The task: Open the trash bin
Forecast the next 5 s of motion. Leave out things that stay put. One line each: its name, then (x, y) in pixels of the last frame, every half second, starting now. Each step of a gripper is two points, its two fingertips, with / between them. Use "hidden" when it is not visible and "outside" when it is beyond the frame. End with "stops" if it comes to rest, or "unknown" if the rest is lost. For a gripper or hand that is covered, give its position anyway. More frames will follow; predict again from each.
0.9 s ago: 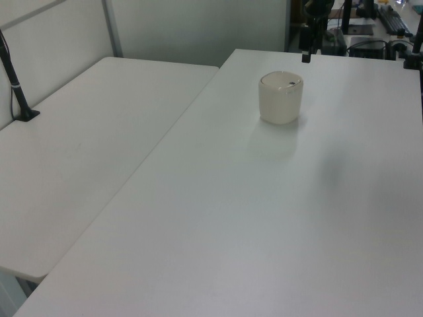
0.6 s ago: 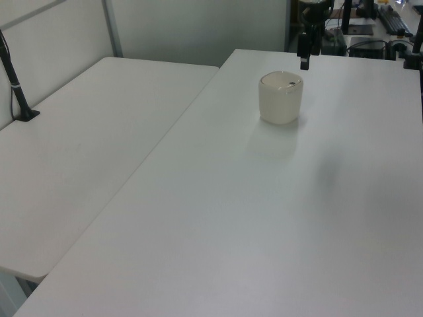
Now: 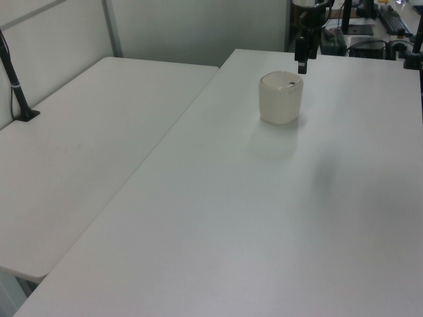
cream trash bin lid: (281, 80) (281, 80) (281, 80) (281, 80) (281, 80) (281, 80) (280, 79) (280, 79) (276, 72) (271, 62) (271, 62)
gripper: (312, 59)/(302, 73) (307, 68)/(304, 73) (305, 64)/(305, 64) (296, 70)/(296, 70) (291, 80)/(291, 80) (290, 81)/(290, 81) (295, 67)/(294, 67) (299, 57)/(298, 58) (304, 59)/(302, 60) (304, 58)/(302, 59) (306, 51)/(303, 54)

